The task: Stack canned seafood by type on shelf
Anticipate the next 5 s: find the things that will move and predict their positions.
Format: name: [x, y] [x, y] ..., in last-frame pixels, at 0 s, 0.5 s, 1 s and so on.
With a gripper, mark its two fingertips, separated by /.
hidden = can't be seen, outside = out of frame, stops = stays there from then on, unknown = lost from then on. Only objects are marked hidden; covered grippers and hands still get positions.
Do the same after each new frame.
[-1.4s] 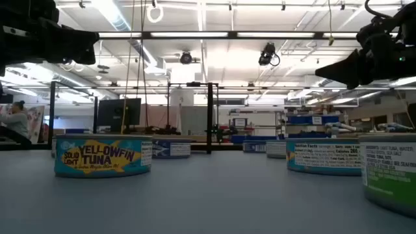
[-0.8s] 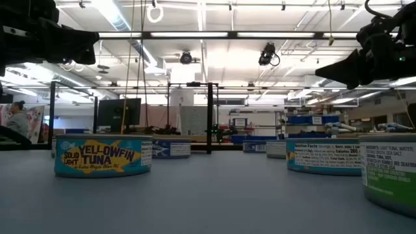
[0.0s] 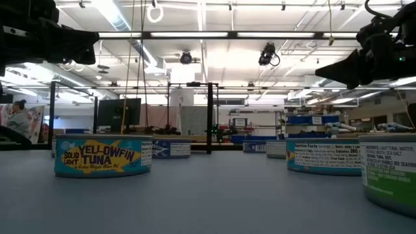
green-label tuna can: [289, 150] [289, 150] [289, 150] [289, 150] [289, 150] [289, 150] [287, 150] [282, 150] [277, 150] stops
robot's left gripper: [96, 36]/[94, 36] [96, 36]/[94, 36] [96, 36]/[94, 36] [99, 38]/[98, 38] [99, 30]/[98, 30] [104, 33]/[103, 32] [105, 45]/[105, 45] [108, 63]/[108, 63] [111, 67]/[111, 67] [114, 66]/[114, 66] [115, 74]/[115, 74]
robot's right gripper: [314, 74]/[314, 75] [314, 74]/[314, 74] [314, 74]/[314, 75] [314, 74]/[314, 74] [312, 52]/[312, 52] [282, 56]/[282, 56] [287, 107]/[287, 107] [296, 144]/[296, 144] [266, 117]/[265, 117] [296, 122]/[295, 122] [307, 137]/[300, 133]

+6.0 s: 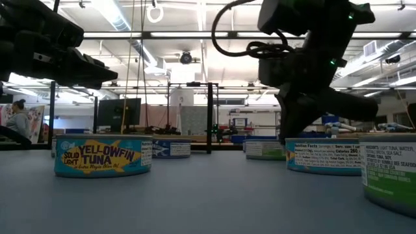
green-label tuna can: [269, 150] [257, 150] [244, 150] [232, 151] stops
robot's left gripper: [115, 75]/[115, 75] [115, 75]/[115, 75] [115, 75]/[115, 75] [115, 75]/[115, 75] [115, 75]/[115, 75] [121, 48]/[120, 48] [126, 46]/[126, 46] stops
robot's right gripper: [285, 144]/[285, 144] [254, 127]/[254, 127] [224, 110]/[224, 110] [242, 118]/[239, 118] [246, 121]/[242, 117] [235, 71]/[235, 71] [239, 60]/[239, 60] [236, 97]/[235, 97] [242, 120]/[238, 117] [247, 149]/[242, 143] [242, 148]/[242, 147]

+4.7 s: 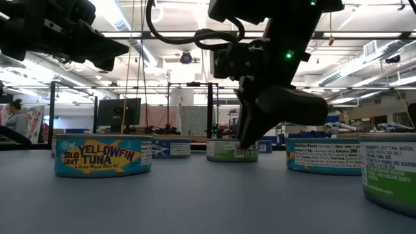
green-label tuna can: [233, 150] [236, 150] [232, 138] [228, 126] [228, 128] [230, 133] [231, 133] [233, 133] [234, 133] stops
robot's right gripper: [246, 151]/[243, 146] [243, 141]/[243, 141] [224, 100]/[224, 100] [223, 93]/[223, 93] [226, 99]/[226, 99] [227, 107]/[227, 107] [231, 113]/[232, 116] [231, 116]/[236, 125] [230, 97]/[235, 108] [249, 86]/[233, 87] [247, 111]/[227, 106]

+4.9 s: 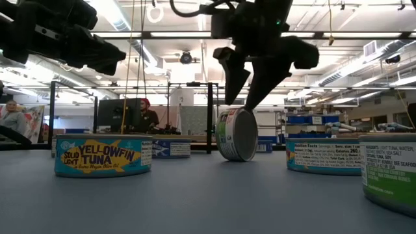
green-label tuna can: [237, 133] [237, 134] [224, 126] [189, 107] [160, 86] [159, 56] [157, 27] [157, 19] stops
robot's left gripper: [123, 55]/[123, 55] [124, 55]/[124, 55] [125, 54]/[124, 54] [121, 45]/[121, 45] [117, 27]/[117, 27] [121, 18]/[118, 24] [135, 3]/[131, 24] [140, 5]/[136, 29] [140, 7]/[136, 26] stops
robot's right gripper: [248, 110]/[228, 105] [243, 111]/[224, 110] [240, 129]/[231, 131] [192, 96]/[193, 102] [152, 70]/[157, 82] [155, 39]/[156, 55] [159, 16]/[158, 33] [157, 10]/[156, 28] [157, 11]/[155, 29] outside/[154, 31] [157, 7]/[155, 25]

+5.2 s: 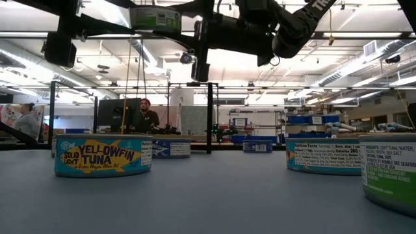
green-label tuna can: [155, 21] [155, 14] [155, 13] [154, 17] [152, 24] [145, 43] [134, 79] [120, 104] [112, 118] [110, 128] [109, 129]
robot's left gripper: [140, 10]/[136, 30] outside/[139, 24] [148, 9]/[144, 28] [146, 1]/[145, 18] [142, 3]/[141, 15] [143, 35]/[141, 43] [133, 72]/[133, 79] [121, 100]/[122, 107] [114, 117]/[114, 124] [113, 122]/[113, 131] [117, 119]/[118, 129]
robot's right gripper: [157, 6]/[155, 23] outside/[154, 13] outside/[154, 15] outside/[157, 13] outside [198, 8]/[198, 9] [201, 9]/[201, 10] [202, 9]/[202, 9] stops

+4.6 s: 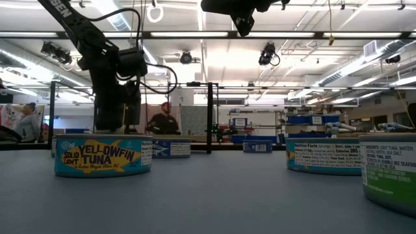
robot's left gripper: [114, 121]/[114, 132] [118, 118]/[119, 128] [120, 108]/[123, 115] [112, 116]/[112, 116] [118, 127]/[118, 127] [122, 127]/[122, 127] [130, 106]/[131, 106] [128, 126]/[128, 126] [125, 130]/[125, 130] [130, 121]/[130, 121] [145, 100]/[145, 100]
robot's right gripper: [203, 5]/[202, 6] [203, 5]/[203, 5] [205, 3]/[205, 4] [207, 6]/[207, 6] [209, 4]/[209, 4] [208, 5]/[208, 5] [206, 14]/[206, 14] [205, 10]/[205, 10] [205, 10]/[205, 10] [210, 14]/[209, 15] [227, 22]/[226, 23]

